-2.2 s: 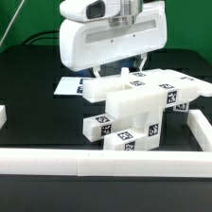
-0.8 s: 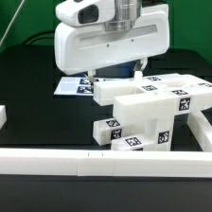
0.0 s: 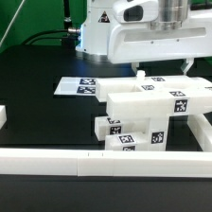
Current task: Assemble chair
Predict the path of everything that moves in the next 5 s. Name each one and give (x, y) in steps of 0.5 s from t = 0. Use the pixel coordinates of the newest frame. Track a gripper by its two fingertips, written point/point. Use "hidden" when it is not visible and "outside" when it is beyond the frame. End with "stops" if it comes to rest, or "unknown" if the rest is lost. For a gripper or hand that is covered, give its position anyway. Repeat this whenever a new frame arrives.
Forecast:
gripper: (144, 82)/(178, 79) (149, 82)/(182, 80) (166, 88)/(198, 86) (171, 90)/(203, 89) (175, 91)/(206, 91) (171, 98)/(202, 98) (169, 101)/(200, 101) (167, 104)/(198, 104) (168, 105)/(199, 105) (176, 105)/(190, 105) (180, 94)/(194, 94)

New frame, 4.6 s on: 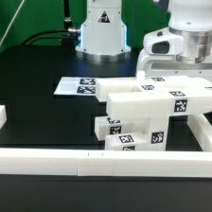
white cube nut with tags: hidden hidden hidden (176, 57) (167, 55) (167, 56) (167, 59) (165, 65) (163, 72) (162, 75) (163, 74)
gripper: (176, 105)/(190, 105) (181, 86)/(195, 86) (175, 62)/(190, 61) (169, 62)/(184, 60) (158, 61)/(175, 58) (156, 60)/(173, 57) (159, 64)/(176, 60) (156, 76)/(172, 72) (154, 81)/(170, 77) (153, 83)/(169, 79) (154, 80)/(170, 76)

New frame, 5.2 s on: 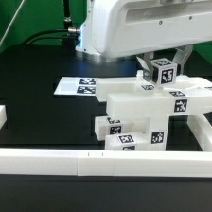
white cube nut with tags: (163, 72) (161, 75) (161, 78) (161, 79) (160, 79) (161, 80) (161, 80) (163, 81) (164, 81) (163, 81) (160, 81)
gripper: (154, 79)/(170, 75) (151, 82)/(167, 79) (152, 86)/(168, 83) (151, 87)/(167, 83) (151, 87)/(167, 83) (151, 86)/(168, 84) (151, 85)/(170, 85) (151, 84)/(170, 87) (156, 84)/(171, 88) (143, 83)/(184, 91) (141, 86)/(187, 86)

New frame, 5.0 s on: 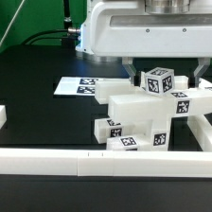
white cube nut with tags: (160, 81) (160, 81) (160, 81) (160, 82) (160, 82) (157, 82) stops
gripper: (141, 86)/(187, 86) (139, 87)/(182, 81) (136, 84)/(171, 74) (143, 85)/(174, 76) (150, 82)/(166, 78) (146, 81)/(166, 79) (145, 80)/(165, 81) (146, 79)/(162, 82) (150, 78)/(163, 83) (138, 76)/(176, 83) (136, 82)/(183, 81)

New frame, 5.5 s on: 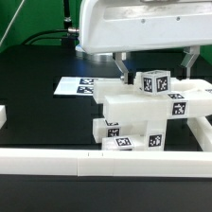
gripper: (132, 83)/(177, 79) (133, 86)/(175, 81) (144, 86)/(162, 83) (143, 85)/(162, 84) (141, 84)/(160, 85) (147, 83)/(161, 87) (149, 83)/(157, 88) (142, 81)/(169, 89) (134, 84)/(174, 87) (130, 88)/(176, 88) (132, 93)/(176, 89)

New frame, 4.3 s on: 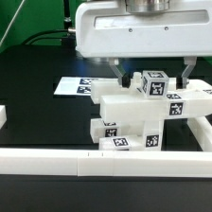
white chair assembly: (147, 110) (147, 110) (147, 111) (147, 111) (149, 112) (152, 112) (156, 113) stops
white cube nut with tags: (155, 84) (155, 84) (154, 85) (154, 85) (154, 85) (156, 86) (159, 88) stops
gripper: (129, 87)/(176, 87) (128, 91)/(174, 88) (140, 94)/(166, 91) (144, 93)/(162, 92) (145, 93)/(163, 93) (147, 93)/(163, 94) (152, 93)/(160, 96) (149, 90)/(176, 95) (143, 91)/(183, 93) (138, 86)/(185, 86) (135, 88)/(180, 84)

